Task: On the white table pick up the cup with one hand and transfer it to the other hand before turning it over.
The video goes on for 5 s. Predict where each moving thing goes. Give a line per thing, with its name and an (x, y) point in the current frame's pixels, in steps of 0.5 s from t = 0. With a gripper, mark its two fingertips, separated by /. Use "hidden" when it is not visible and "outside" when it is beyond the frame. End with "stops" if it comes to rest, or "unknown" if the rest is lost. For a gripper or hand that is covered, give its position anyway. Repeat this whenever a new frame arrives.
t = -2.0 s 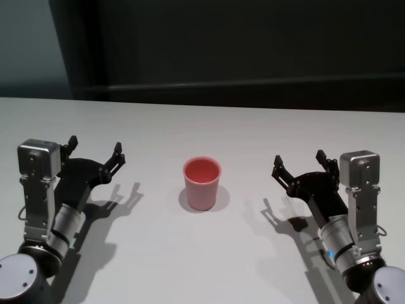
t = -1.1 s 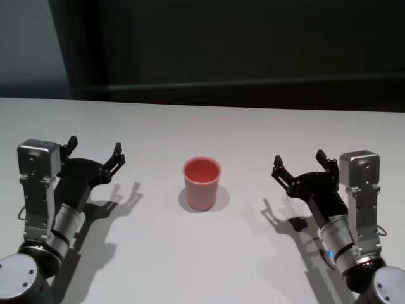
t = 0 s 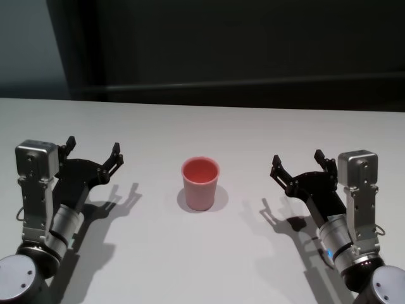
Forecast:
robot's left gripper: (71, 134)/(113, 140) (71, 134)/(113, 140) (71, 134)/(113, 140) (75, 136)/(117, 143) (83, 135)/(123, 145) (83, 119)/(123, 137) (84, 94)/(124, 121) (99, 75)/(132, 113) (131, 69)/(150, 115) (163, 89)/(166, 138) (183, 115)/(173, 161)

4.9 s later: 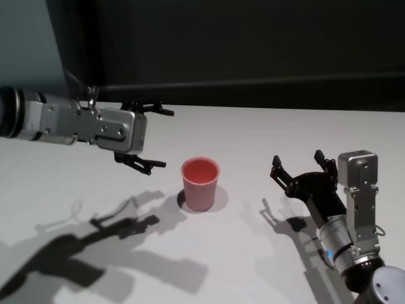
robot's left gripper: (179, 110)/(171, 158) (195, 131)/(178, 174) (205, 150)/(180, 188) (205, 158)/(177, 193) (208, 162)/(180, 196) (212, 167)/(184, 199) (212, 171)/(184, 202) (212, 175)/(184, 205) stops

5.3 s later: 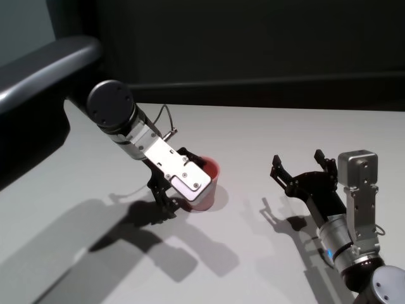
pink plastic cup: (201, 183) (201, 183) (199, 181) (199, 177) (200, 177) (203, 171) (210, 141) (217, 112) (226, 93) (236, 89) (246, 86)
robot's left gripper: (210, 176)/(184, 204) (206, 181)/(189, 199) (200, 186)/(193, 193) (197, 187)/(195, 190) (199, 190)/(197, 192) (202, 184)/(201, 187) (211, 159)/(210, 162) (223, 128)/(224, 131) (235, 98)/(236, 102) (252, 92)/(253, 95) (255, 92)/(256, 94)

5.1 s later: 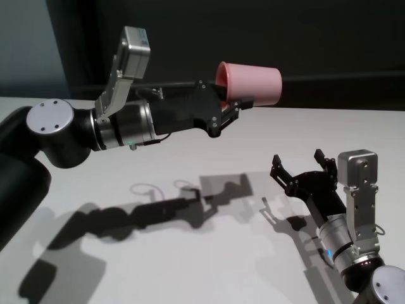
pink plastic cup: (248, 85) (243, 89) (237, 91) (234, 92) stops
robot's left gripper: (254, 92)/(255, 95) (248, 95)/(249, 98) (239, 98)/(241, 100) stops
robot's right gripper: (279, 157)/(318, 152) (279, 157)/(318, 152) (279, 157)/(318, 152) (279, 157)/(318, 152) (279, 156)/(319, 152) (284, 154)/(323, 153) (300, 145)/(336, 150) (317, 132)/(347, 144) (324, 118)/(342, 138) (326, 110)/(330, 136) (322, 103)/(317, 130)

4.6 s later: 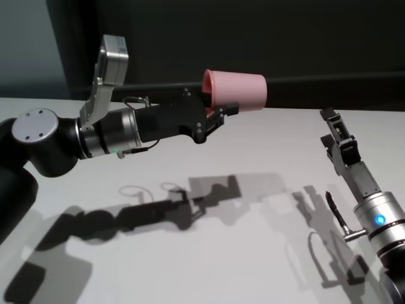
robot's right gripper: (325, 109)/(325, 135) (320, 99)/(313, 127) (303, 87)/(294, 116) (281, 79)/(270, 108) (262, 75)/(251, 104) (251, 73)/(239, 102) (248, 72)/(236, 102) (248, 72)/(236, 101) (248, 74)/(237, 99) stops

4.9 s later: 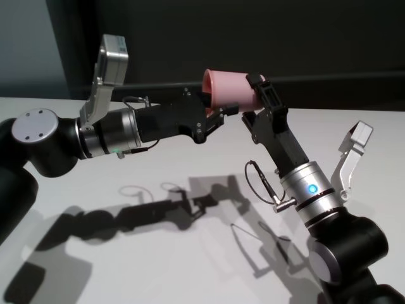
robot's left gripper: (239, 97)/(240, 100) (240, 95)/(243, 102) (240, 88)/(247, 108) (237, 83)/(250, 114) (236, 81)/(250, 117) (232, 83)/(246, 119) (206, 85)/(221, 120) (159, 86)/(180, 115) (111, 103)/(140, 126) (94, 128)/(126, 148) (95, 140)/(126, 158)

